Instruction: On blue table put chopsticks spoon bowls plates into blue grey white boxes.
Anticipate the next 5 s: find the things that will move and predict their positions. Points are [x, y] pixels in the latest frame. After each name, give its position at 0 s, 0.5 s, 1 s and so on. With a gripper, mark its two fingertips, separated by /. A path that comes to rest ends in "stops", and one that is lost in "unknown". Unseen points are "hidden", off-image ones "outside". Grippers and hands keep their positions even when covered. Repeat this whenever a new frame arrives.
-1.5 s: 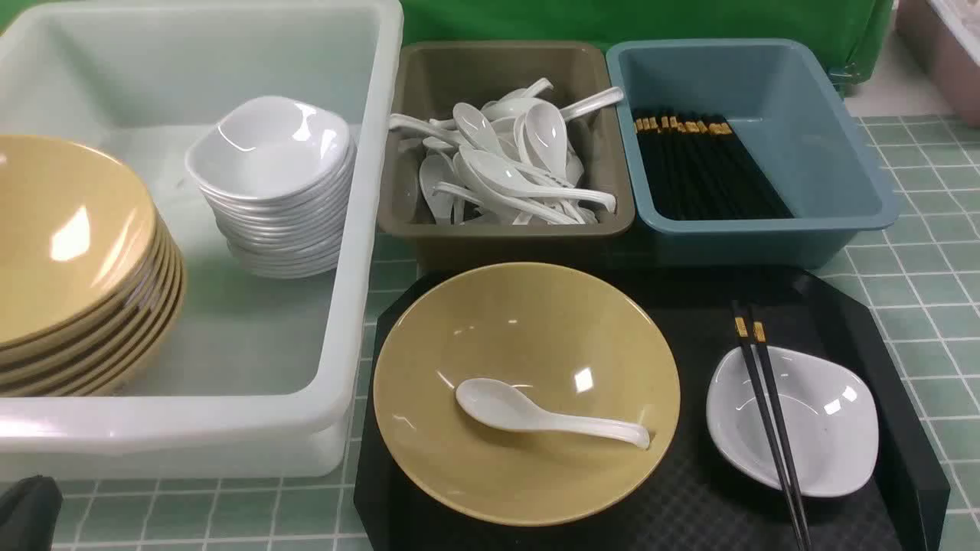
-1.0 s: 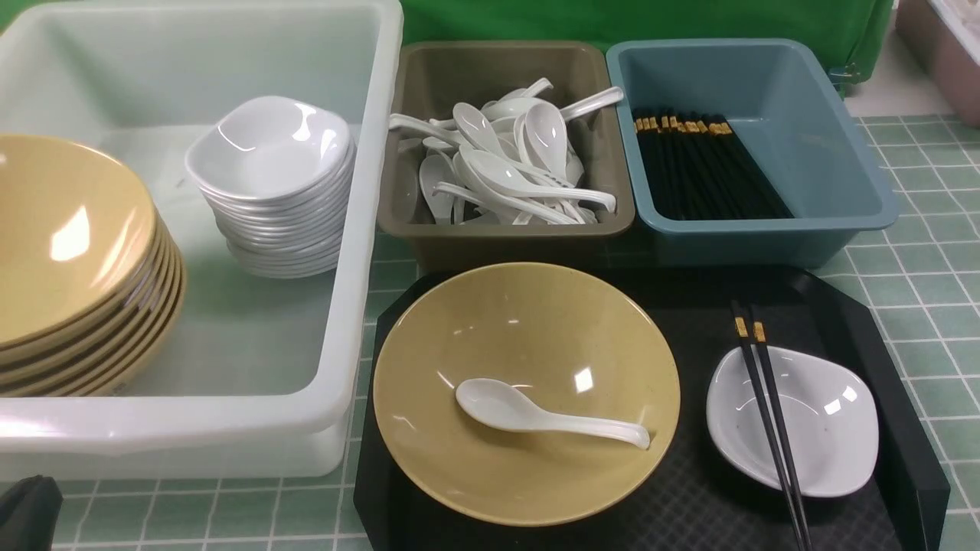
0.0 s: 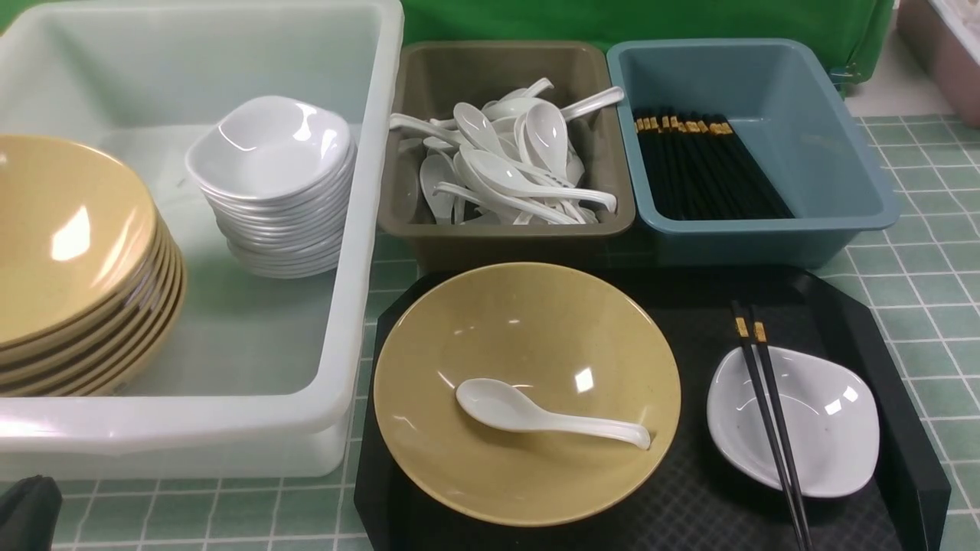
black chopsticks with gold bands: [775, 429] [775, 429] [775, 429] [775, 429] [775, 429] [775, 429] [775, 429] [775, 429] [775, 429] [781, 430] [776, 352]
robot's left gripper: [46, 492]/[46, 492] [46, 492]/[46, 492] [59, 485]/[59, 485] [83, 437]/[83, 437] [113, 425]/[113, 425] [89, 376]/[90, 376] [140, 426]/[140, 427] [370, 401]/[370, 401] [458, 442]/[458, 442] [469, 410]/[470, 410] [475, 414]/[475, 414]
robot's right gripper: outside outside outside outside outside outside outside [863, 391]/[872, 386] [756, 415]/[813, 402] [751, 421]/[784, 414] [759, 415]/[777, 410]

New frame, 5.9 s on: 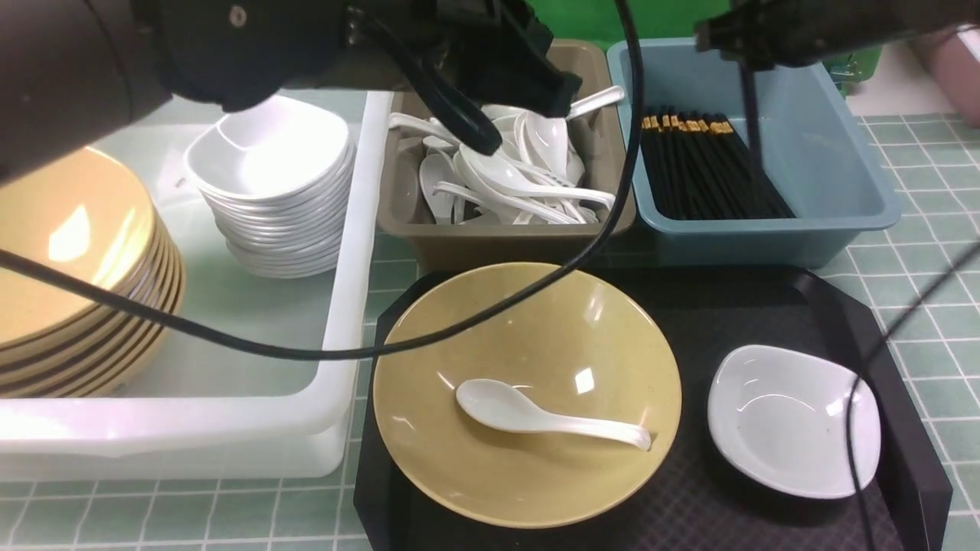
black chopsticks with gold bands: [752, 119] [710, 162] [704, 168] [704, 168] hidden [704, 168] stops
white soup spoon: [542, 415] [542, 415] [542, 415] [542, 415] [541, 415] [533, 360] [519, 139] [513, 135] [518, 147] hidden hidden
large yellow bowl: [527, 393] [527, 393] [527, 393] [527, 393] [527, 393] [524, 389] [514, 373] stops
robot's left gripper: [537, 42]/[538, 42] [493, 144]/[493, 144] [366, 238]/[366, 238] [298, 394]/[298, 394] [315, 373]/[315, 374] [343, 361]/[343, 361] [331, 186]/[332, 186] [334, 214]/[335, 214] [380, 204]/[381, 204] [460, 232]/[501, 263] [444, 252]/[490, 287]
robot's right gripper: [725, 49]/[744, 47] [698, 123]/[727, 122] [694, 140]/[736, 119] [606, 353]/[625, 303] [572, 472]/[579, 420] [564, 409]/[566, 394] [539, 119]/[546, 112] [514, 108]/[560, 85] [642, 92]/[695, 53] [765, 232]/[801, 197] [826, 274]/[860, 236]

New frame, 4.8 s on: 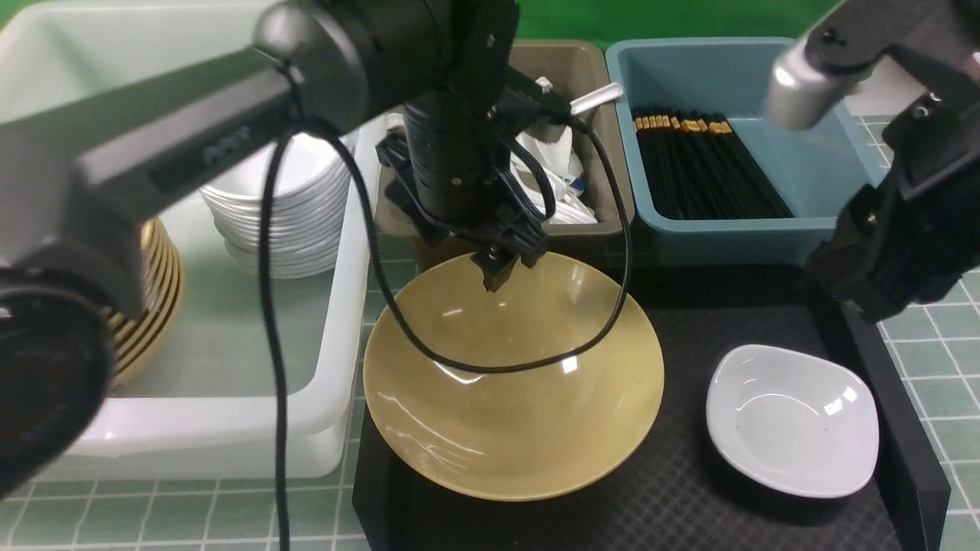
large yellow bowl: [514, 373] [514, 373] [519, 380] [569, 397] [634, 412] [636, 413] [587, 353] [257, 190] [29, 174] [5, 214] [9, 219]
robot's left gripper: [444, 236]/[492, 272] [437, 248]/[481, 284] [447, 269]/[491, 302] [501, 311]/[523, 323] [514, 358]/[529, 366] [506, 361]/[534, 376] [496, 278]/[497, 278] [111, 145]/[111, 145] outside outside outside
robot's right gripper: [823, 277]/[857, 240] [824, 272]/[858, 234] [825, 273]/[859, 235] [834, 279]/[868, 241] [832, 275]/[865, 237] [829, 271]/[862, 233] [804, 227]/[808, 222] [472, 193]/[475, 185] [392, 202]/[394, 195] [393, 204]/[395, 197] [439, 181]/[442, 173]

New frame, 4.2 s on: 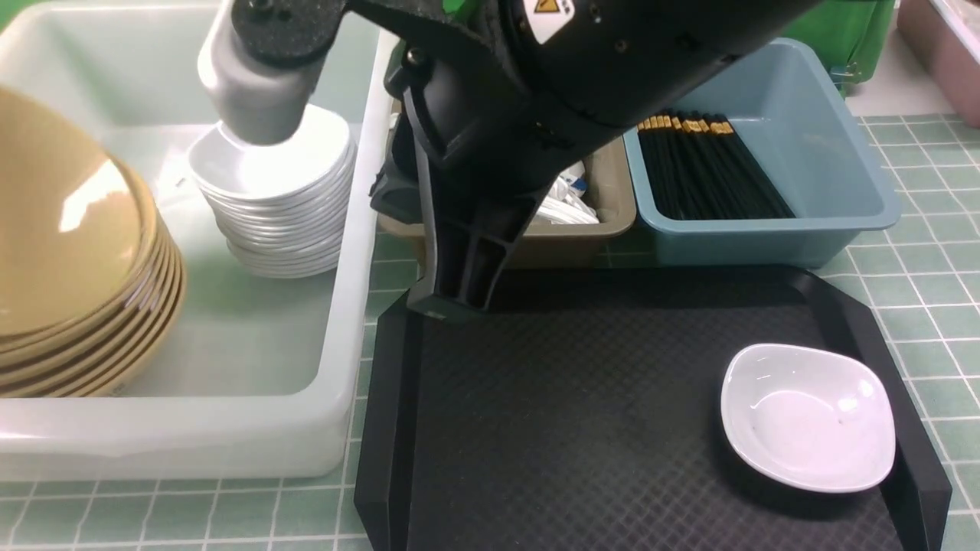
small white dish: [807, 418] [807, 418] [807, 418] [807, 418] [807, 418] [810, 432] [709, 233] [289, 61] [266, 113] [263, 130] [265, 135]
robot's left gripper: outside outside [39, 97]/[133, 88] [571, 289]/[641, 323] [712, 331]/[777, 366] [761, 378]/[781, 391] [663, 159]/[663, 159] [218, 9]/[219, 9] [208, 87]/[209, 87] [197, 105]/[232, 103] outside
robot's right gripper: [392, 202]/[394, 195] [400, 213]/[402, 205] [531, 134]/[534, 127] [857, 194]/[863, 187] outside outside [963, 243]/[972, 234] [517, 222]/[521, 210] [401, 242]/[405, 231] [422, 254]/[426, 241] [493, 222]/[497, 209]

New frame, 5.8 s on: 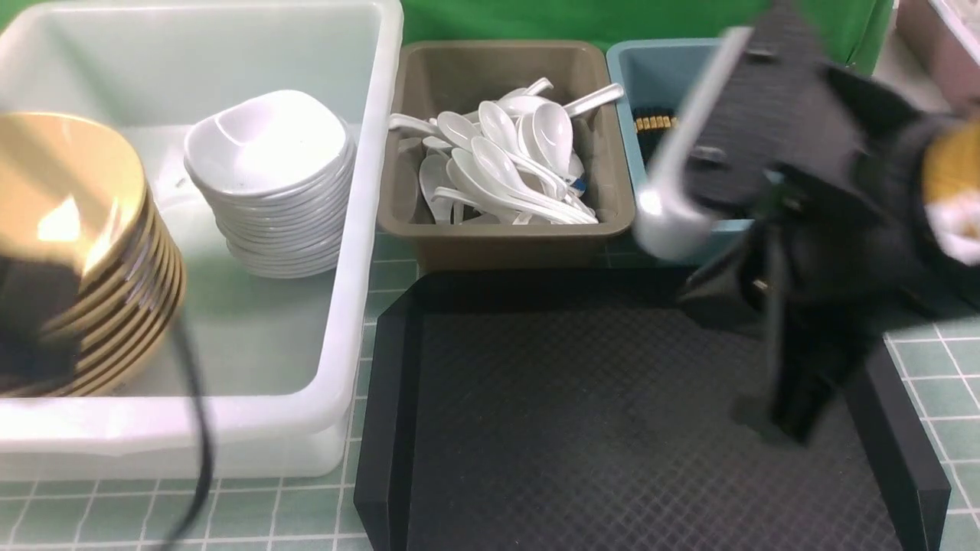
robot's left gripper: [50, 276]/[50, 276] [9, 406]/[9, 406] [44, 449]/[45, 450] [80, 479]/[80, 480] [79, 477]/[79, 478] [79, 477]/[79, 478] [79, 477]/[79, 478] [79, 477]/[79, 478] [95, 488]/[95, 488] [29, 451]/[29, 451] [56, 491]/[57, 491]
robot's right gripper: [695, 309]/[703, 294] [772, 277]/[783, 258] [782, 257]/[795, 237] [783, 264]/[794, 246] outside outside outside stops

